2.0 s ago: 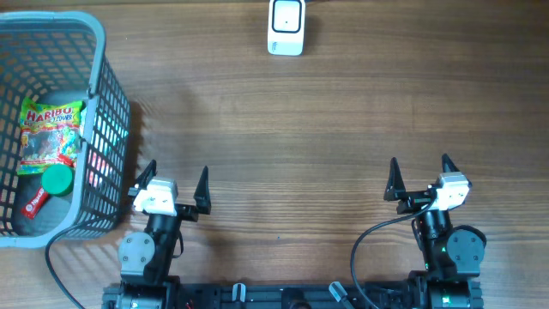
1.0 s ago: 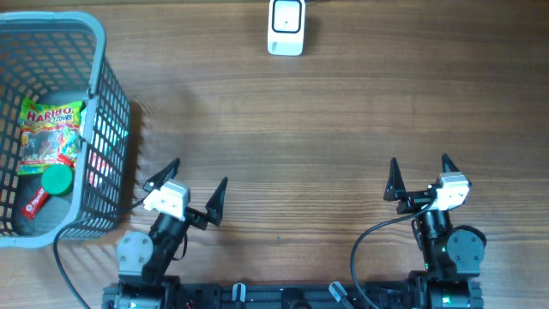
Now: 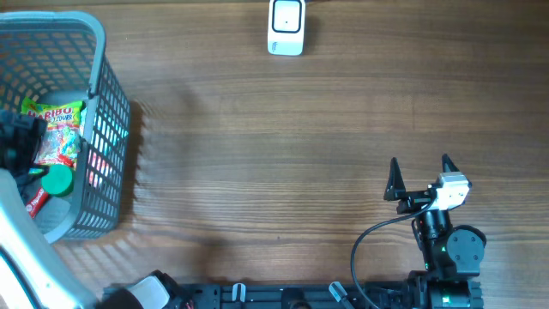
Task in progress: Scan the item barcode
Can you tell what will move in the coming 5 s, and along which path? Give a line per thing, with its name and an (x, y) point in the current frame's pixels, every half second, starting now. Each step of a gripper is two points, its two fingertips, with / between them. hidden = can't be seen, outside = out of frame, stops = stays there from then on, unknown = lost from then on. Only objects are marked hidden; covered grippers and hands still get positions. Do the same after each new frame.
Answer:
small jar with green lid: (57, 180) (57, 180) hidden (50, 179) hidden (297, 120) (296, 125) stops
robot's left gripper: (19, 188)/(35, 134) (57, 209)/(68, 168) (77, 218)/(80, 192) (28, 174)/(31, 145) (187, 72)/(215, 53) (288, 133)/(311, 127) (282, 124)/(321, 116) outside outside outside outside

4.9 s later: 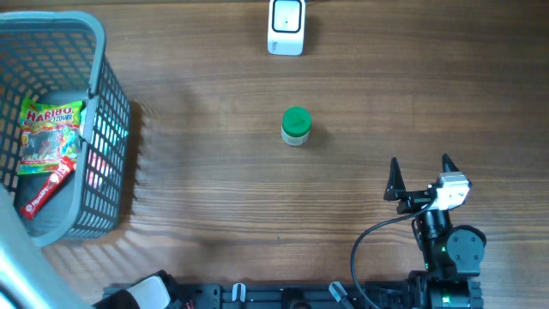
small red and white packet: (97, 168) (97, 168) (97, 171) (96, 173) (113, 141) (154, 58) (352, 115) (357, 136) (359, 148) stops
robot's left gripper: outside (51, 191)/(57, 158) (74, 179)/(99, 152) (81, 183)/(102, 162) (46, 138)/(59, 125) (139, 42)/(157, 28) (351, 118)/(370, 118) (334, 118)/(371, 121) (85, 66)/(145, 31) (31, 156)/(51, 109) (95, 163)/(112, 127)

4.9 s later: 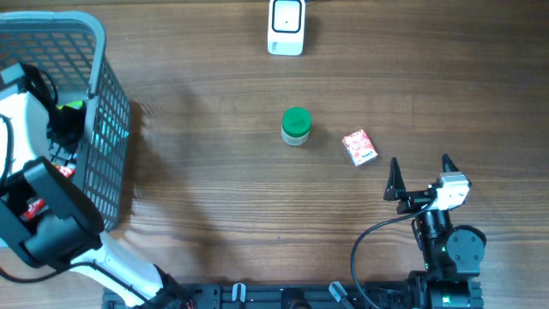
teal wipes pack: (102, 129) (103, 132) (120, 131) (204, 115) (300, 130) (413, 243) stops
green Haribo candy bag: (50, 136) (52, 137) (54, 137) (56, 138) (58, 138) (58, 138) (58, 138) (58, 138) (60, 139) (62, 140) (51, 94)
robot's left gripper: (86, 163)/(101, 132) (101, 154)/(120, 122) (92, 153)/(100, 141) (48, 81)/(58, 63) (286, 124)/(307, 122) (320, 164)/(340, 166) (317, 144)/(345, 146) (91, 88)/(140, 51) (19, 144)/(53, 107) (70, 154)/(97, 142) (61, 114)/(61, 113)

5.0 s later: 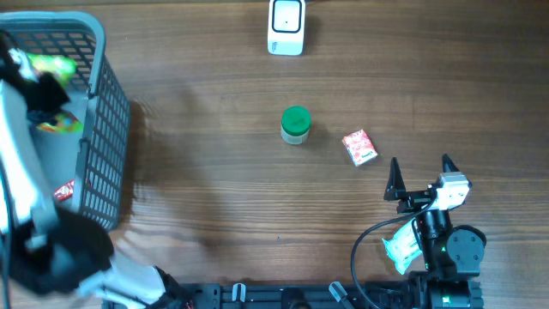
green Haribo candy bag: (51, 94) (194, 94) (230, 142) (251, 170) stops
red Nescafe stick sachet: (51, 197) hidden hidden (51, 197) (51, 197) (51, 197) hidden (45, 116) (305, 154) (314, 171) (315, 172)
robot's left gripper: (61, 114)/(61, 113) (199, 123)/(199, 123) (256, 184)/(257, 184) (200, 76)/(258, 86) (16, 198)/(13, 145) (76, 211)/(70, 175) (72, 208)/(72, 207) (66, 121)/(66, 121) (301, 157)/(301, 157) (315, 173)/(318, 173) (259, 108)/(304, 106)

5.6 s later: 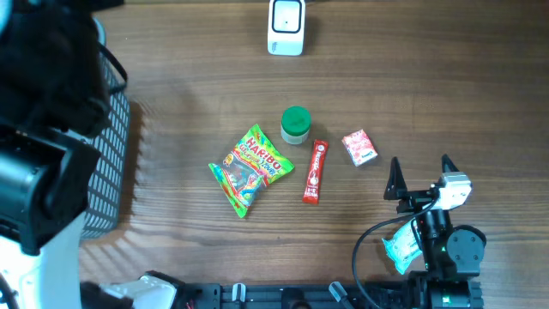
green Haribo candy bag: (251, 170) (251, 170) (251, 170) (251, 170) (251, 170) (251, 170) (252, 175) (254, 180) (244, 184) (208, 108) (244, 75)
robot's left gripper: outside outside/(59, 82) outside outside outside outside outside outside outside outside outside
robot's right gripper: (395, 158)/(440, 156) (350, 198)/(362, 181) (345, 182)/(371, 187) (300, 169)/(339, 168) (265, 172)/(296, 197) (241, 143)/(273, 171) (236, 165)/(267, 187) (230, 161)/(256, 188) (236, 187)/(237, 188) (195, 127)/(196, 126) (188, 155)/(187, 152)

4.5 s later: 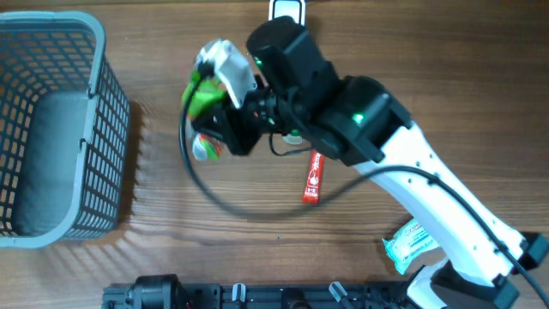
green Haribo candy bag: (208, 108) (244, 75) (279, 42) (304, 14) (289, 6) (280, 6) (454, 63) (525, 90) (527, 96) stops
robot's left gripper: outside outside (85, 173)/(130, 156) (114, 178)/(155, 161) (120, 186)/(160, 169) (124, 192)/(163, 174) (126, 197)/(165, 178) stops
robot's right gripper: (195, 127)/(196, 126) (188, 155)/(187, 152) (215, 128)/(216, 126) (287, 6)/(289, 6) outside (275, 7)/(276, 6) (478, 29)/(480, 29) (489, 67)/(526, 89) (345, 116)/(376, 142) (353, 121)/(369, 141) (355, 138)/(359, 144)

